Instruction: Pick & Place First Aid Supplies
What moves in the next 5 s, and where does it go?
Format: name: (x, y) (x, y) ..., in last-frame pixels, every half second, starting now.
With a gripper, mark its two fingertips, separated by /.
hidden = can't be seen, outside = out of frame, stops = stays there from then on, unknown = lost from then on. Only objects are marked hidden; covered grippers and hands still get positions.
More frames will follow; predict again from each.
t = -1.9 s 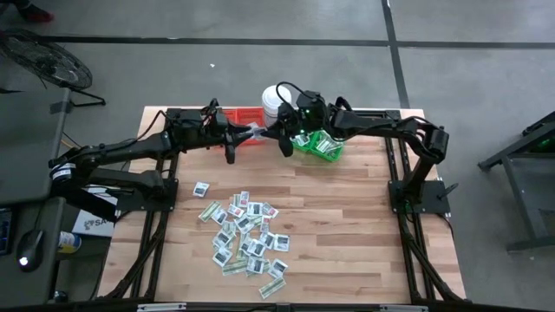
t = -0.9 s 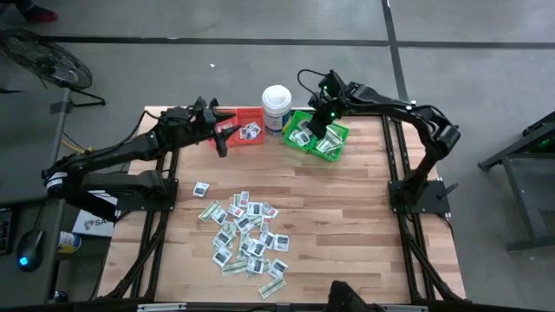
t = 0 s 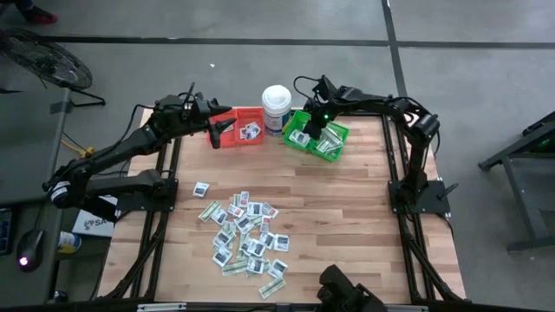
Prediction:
robot's left gripper: (232, 107)/(236, 117) (224, 134)/(228, 143) (210, 160)/(215, 168) (204, 180)/(211, 186) (200, 189)/(208, 195) (200, 192)/(206, 197) (204, 195)/(204, 195) (211, 188)/(211, 188) (224, 179)/(224, 179) (253, 160)/(253, 160) (275, 141)/(275, 141)
robot's right gripper: (302, 133)/(303, 131) (304, 123)/(306, 120) (311, 114)/(313, 110) (314, 113)/(316, 108) (314, 116)/(316, 111) (314, 117)/(316, 112) (314, 117)/(315, 113) (313, 119)/(314, 115) (313, 120)/(314, 116) (313, 120)/(313, 115) (303, 131)/(301, 124)

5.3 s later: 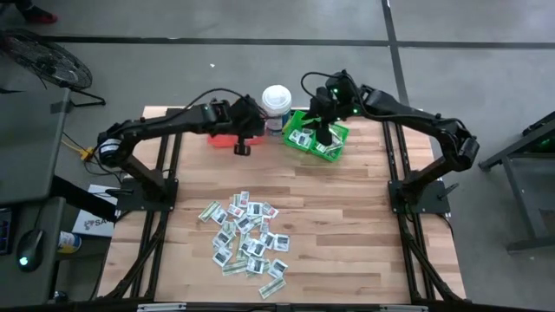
white square wipe packet: hidden hidden (271, 124) (283, 122) (285, 120) (285, 119) (285, 118) (296, 117) (308, 117) (307, 127) (305, 131)
robot's left gripper: (257, 127)/(257, 127) (252, 133)/(252, 133) (265, 120)/(265, 120) (280, 117)/(280, 117) (281, 115)/(281, 115) (281, 115)/(281, 115) (281, 115)/(281, 115) (277, 105)/(272, 111) (253, 100)/(251, 111) (253, 107)/(253, 118) (244, 121)/(247, 131)
robot's right gripper: (301, 127)/(302, 120) (304, 123)/(305, 116) (299, 121)/(301, 117) (294, 117)/(297, 115) (289, 119)/(291, 118) (288, 119)/(289, 118) (289, 118)/(289, 118) (298, 117)/(298, 117) (314, 118)/(314, 118) (310, 128)/(310, 128) (307, 129)/(307, 129)

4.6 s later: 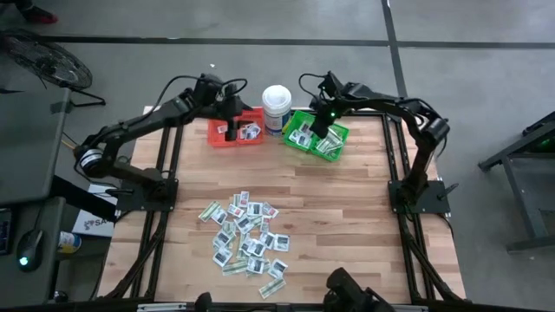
robot's left gripper: (253, 109)/(253, 120) (244, 128)/(247, 138) (245, 147)/(249, 157) (242, 147)/(246, 156) (232, 171)/(235, 181) (205, 190)/(208, 199) (193, 204)/(198, 211) (209, 208)/(212, 215) (210, 205)/(211, 211) (204, 223)/(205, 231) (196, 222)/(192, 233)
robot's right gripper: (309, 130)/(309, 130) (307, 128)/(307, 128) (306, 131)/(306, 131) (308, 132)/(310, 128) (316, 123)/(318, 117) (323, 129)/(326, 122) (323, 136)/(327, 129) stops

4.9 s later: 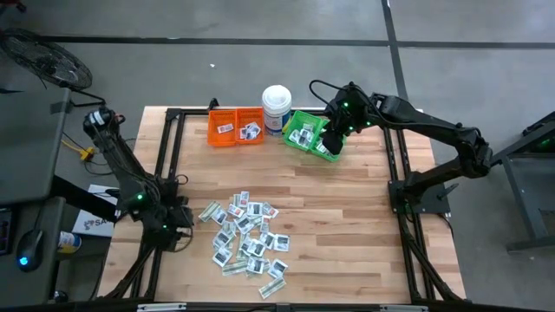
wrapped adhesive bandage strip: (209, 211) (209, 211) (228, 190) (240, 176) stops
robot's left gripper: (194, 226)/(191, 237) (199, 211)/(194, 220) (209, 201)/(204, 209) (211, 199)/(209, 208) (212, 191)/(214, 201) (227, 184)/(232, 192) (227, 185)/(234, 188) (226, 182)/(234, 181) (228, 179)/(236, 178) (234, 180)/(241, 178) (236, 182)/(241, 180)
robot's right gripper: (320, 136)/(323, 129) (320, 136)/(323, 129) (319, 136)/(323, 129) (314, 141)/(318, 135) (281, 165)/(283, 159) (303, 147)/(307, 140) (335, 127)/(340, 120) (343, 120)/(348, 113) stops

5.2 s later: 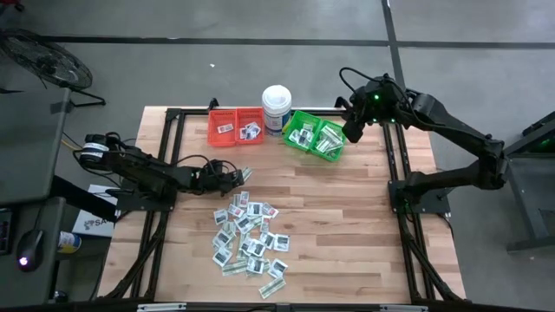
wrapped adhesive bandage strip: (242, 176) (243, 177) (253, 172) (264, 166) (273, 158) (277, 154) (277, 155) (287, 150) (302, 141) (318, 133) (325, 133)
robot's left gripper: (236, 182)/(240, 181) (237, 182)/(237, 182) (241, 176)/(241, 176) (260, 167)/(260, 167) (268, 155)/(268, 155) (268, 156)/(268, 156) (269, 156)/(269, 156) (269, 157)/(269, 157) (269, 155)/(270, 159) (246, 132)/(252, 145) (236, 130)/(242, 144)
robot's right gripper: (342, 117)/(347, 110) (342, 117)/(347, 110) (340, 121)/(344, 114) (328, 133)/(330, 125) (303, 150)/(301, 141) (286, 158)/(285, 150) (276, 164)/(274, 155) (275, 157)/(275, 155) (277, 154)/(277, 154) (313, 139)/(313, 139) (336, 136)/(336, 136)

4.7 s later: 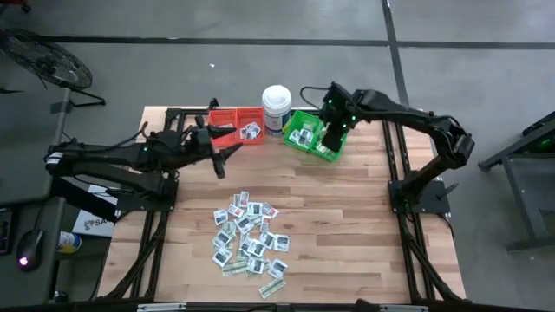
wrapped adhesive bandage strip: (324, 129) (325, 136) (326, 143) (327, 144) (327, 144) (327, 144) (327, 144) hidden hidden hidden hidden
robot's left gripper: (237, 129)/(243, 142) (237, 130)/(242, 144) (236, 131)/(242, 144) (236, 131)/(242, 144) (236, 131)/(242, 144) (236, 132)/(242, 145) (236, 132)/(242, 145) (237, 137)/(242, 150) (235, 143)/(240, 155) (238, 150)/(242, 163) (259, 177)/(260, 189)
robot's right gripper: (328, 134)/(328, 134) (333, 137)/(333, 137) (329, 144)/(329, 144) (330, 140)/(334, 135) (331, 132)/(334, 128) (329, 139)/(330, 139) (333, 143)/(333, 143) (332, 133)/(332, 133) (325, 141)/(326, 138) (314, 154)/(316, 149) (317, 151)/(319, 146)

